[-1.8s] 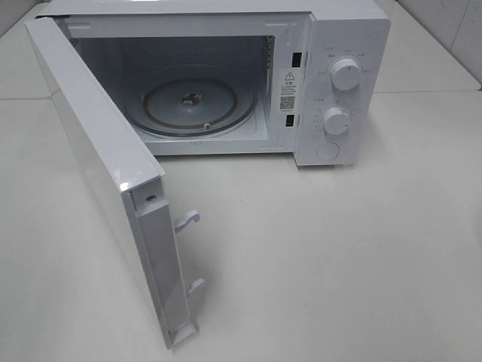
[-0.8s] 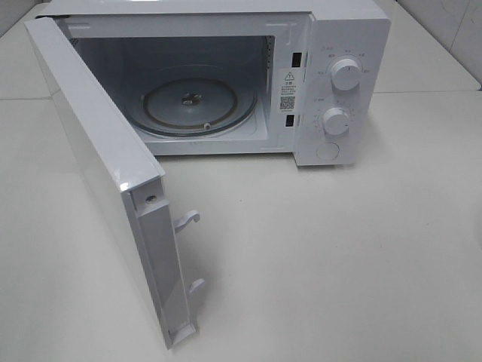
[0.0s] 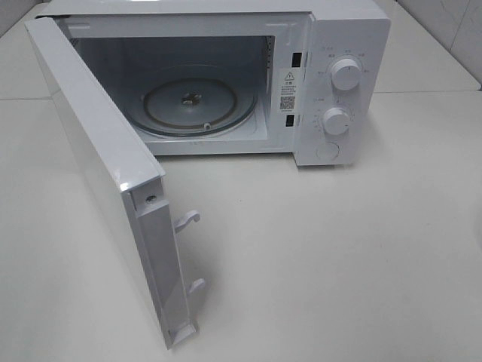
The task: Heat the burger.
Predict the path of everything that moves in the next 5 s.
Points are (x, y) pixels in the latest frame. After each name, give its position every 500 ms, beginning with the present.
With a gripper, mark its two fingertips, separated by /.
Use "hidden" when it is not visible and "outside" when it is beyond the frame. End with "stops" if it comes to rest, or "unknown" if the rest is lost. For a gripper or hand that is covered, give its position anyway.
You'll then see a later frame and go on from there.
white microwave door: (114, 173) (114, 173) (114, 173) (114, 173) (114, 173) (114, 173) (122, 170) (155, 146) (172, 121) (179, 100) (179, 93)
black robot gripper: outside outside outside outside outside (17, 107)/(20, 143) (55, 114)/(54, 148) (76, 103)/(75, 137) (87, 97)/(93, 125) (104, 90)/(114, 115) (131, 81)/(139, 111)

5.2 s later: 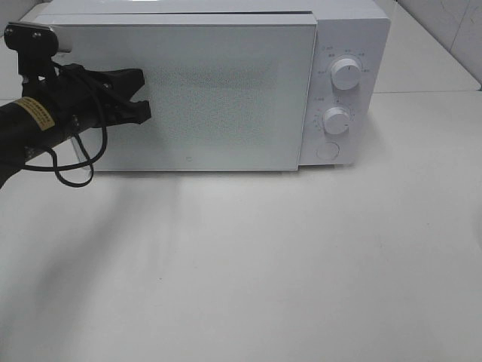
black robot gripper: (142, 78)/(149, 111) (199, 72)/(201, 113) (223, 67)/(230, 107) (213, 59)/(227, 92) (145, 77)/(173, 113) (65, 93)/(96, 140) outside outside outside outside outside

